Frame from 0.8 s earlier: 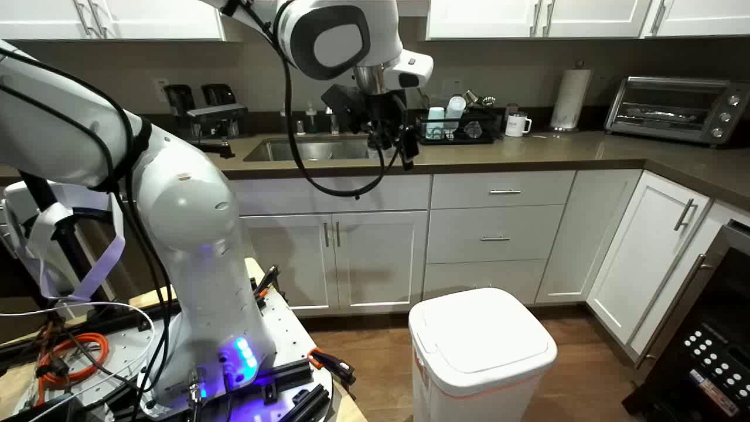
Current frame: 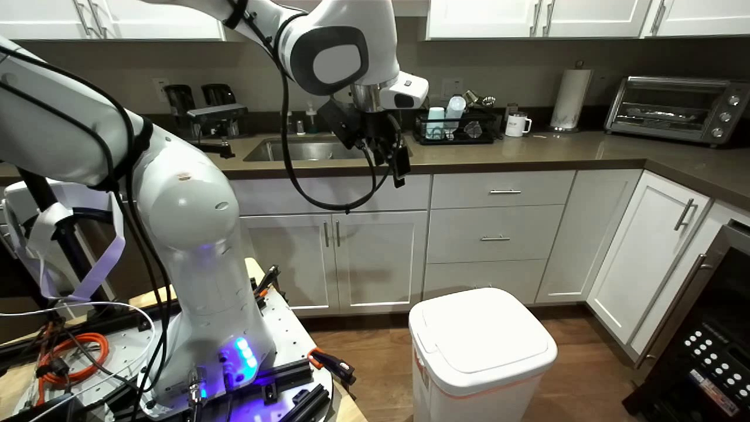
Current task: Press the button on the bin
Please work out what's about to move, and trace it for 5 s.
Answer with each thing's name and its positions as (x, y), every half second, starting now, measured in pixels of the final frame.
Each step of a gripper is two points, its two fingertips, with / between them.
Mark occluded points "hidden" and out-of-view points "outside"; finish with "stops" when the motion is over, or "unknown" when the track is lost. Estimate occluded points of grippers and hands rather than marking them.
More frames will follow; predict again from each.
white bin lid: (484, 329) (484, 329) (484, 329) (484, 329) (484, 329) (484, 329) (484, 329) (485, 328) (493, 318) (523, 295) (530, 294)
black robot gripper: (398, 186)/(382, 169) (407, 226)/(391, 209) (417, 264)/(399, 246) (427, 300)/(409, 282) (440, 330)/(424, 312) (438, 334)/(424, 316) (429, 337)/(418, 319) (422, 341)/(412, 323) (421, 346)/(411, 328) (420, 330)/(411, 314) (415, 304)/(406, 290)

